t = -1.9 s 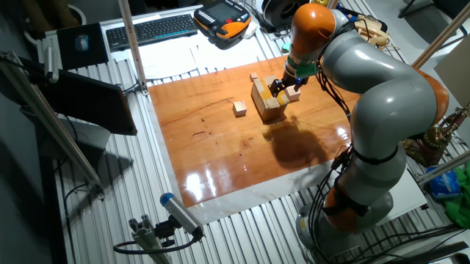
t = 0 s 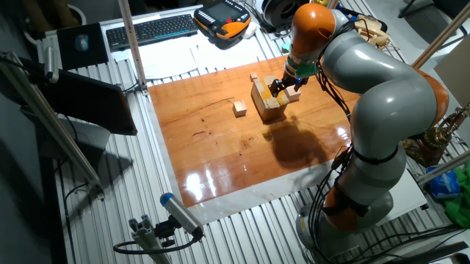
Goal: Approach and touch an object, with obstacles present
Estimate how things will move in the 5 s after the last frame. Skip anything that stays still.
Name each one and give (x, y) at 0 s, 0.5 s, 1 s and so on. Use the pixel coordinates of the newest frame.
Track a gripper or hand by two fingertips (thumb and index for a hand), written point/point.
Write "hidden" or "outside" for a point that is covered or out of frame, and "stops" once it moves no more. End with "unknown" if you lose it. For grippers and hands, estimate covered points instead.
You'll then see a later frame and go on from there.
gripper: (276, 94)/(294, 89) (276, 94)/(294, 89) (276, 94)/(294, 89) (278, 93)/(291, 90) (281, 93)/(288, 92) (286, 92)/(286, 92) (288, 93)/(288, 93) (292, 95)/(292, 95) (296, 97)/(296, 97) (299, 98)/(299, 98) (300, 99)/(300, 99)

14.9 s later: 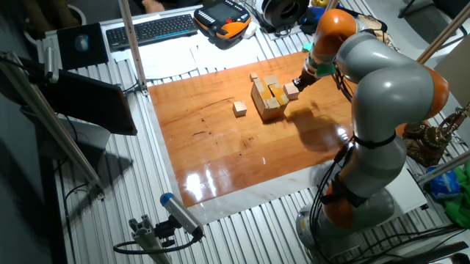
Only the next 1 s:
hand: (163, 9)/(159, 12) (171, 9)/(168, 15) (179, 9)/(177, 18)

